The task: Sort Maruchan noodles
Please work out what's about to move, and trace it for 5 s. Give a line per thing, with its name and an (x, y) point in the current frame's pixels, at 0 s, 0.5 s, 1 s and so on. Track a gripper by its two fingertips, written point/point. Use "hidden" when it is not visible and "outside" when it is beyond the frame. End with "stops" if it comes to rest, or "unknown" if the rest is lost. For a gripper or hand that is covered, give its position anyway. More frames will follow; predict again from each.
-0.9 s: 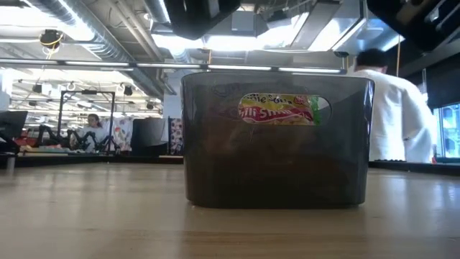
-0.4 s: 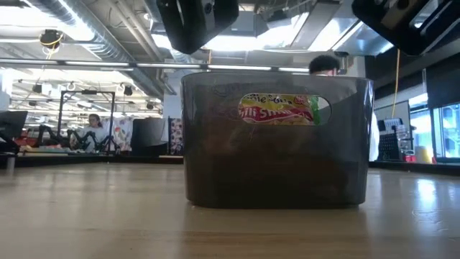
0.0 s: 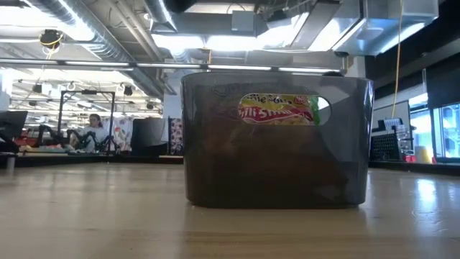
yellow Maruchan lime chili shrimp ramen packet: hidden (263, 14) (252, 56) (253, 83) (252, 100) stops
dark translucent plastic bin: (277, 140) (277, 140) (272, 140) (268, 140) (264, 140) stops
robot's left gripper: outside (254, 38)/(258, 20) (244, 79)/(245, 66) (244, 120)/(245, 110) (242, 128)/(245, 113) outside outside (180, 37)/(175, 12) (175, 62)/(175, 61) (146, 60)/(146, 60) (128, 58)/(128, 58)
robot's right gripper: outside outside outside outside outside outside outside (411, 33)/(403, 42) (365, 27)/(364, 27) (354, 38)/(353, 38) (364, 50)/(364, 50)

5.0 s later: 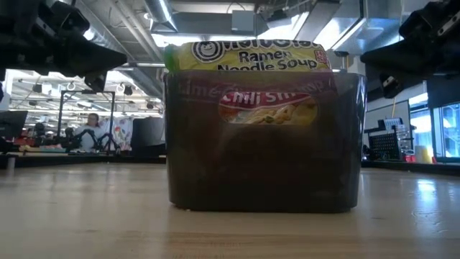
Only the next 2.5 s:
robot's left gripper: (128, 58)/(128, 58) (113, 53)/(113, 53) (118, 64)/(118, 63) stops
robot's right gripper: (364, 50)/(364, 50) (379, 47)/(379, 47) stops

